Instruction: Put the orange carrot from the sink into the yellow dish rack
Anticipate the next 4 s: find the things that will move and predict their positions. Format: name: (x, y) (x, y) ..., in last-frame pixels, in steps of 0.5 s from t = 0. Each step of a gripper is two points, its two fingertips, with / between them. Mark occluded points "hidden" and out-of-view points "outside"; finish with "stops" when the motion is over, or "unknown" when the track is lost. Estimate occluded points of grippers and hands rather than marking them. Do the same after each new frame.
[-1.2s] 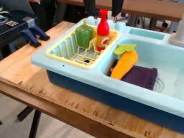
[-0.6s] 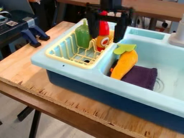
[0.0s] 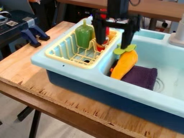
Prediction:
orange plush carrot: (124, 61) (124, 61) (124, 62) (122, 57) (110, 42) (87, 20) (81, 24) (82, 36) (79, 45)
black robot gripper: (100, 44)/(123, 49) (110, 56)/(133, 60) (114, 65)/(136, 70) (112, 62)/(129, 66) (102, 45)/(113, 48) (78, 22)/(90, 25) (73, 28)/(85, 29) (76, 40)/(87, 40) (72, 50)/(87, 50)

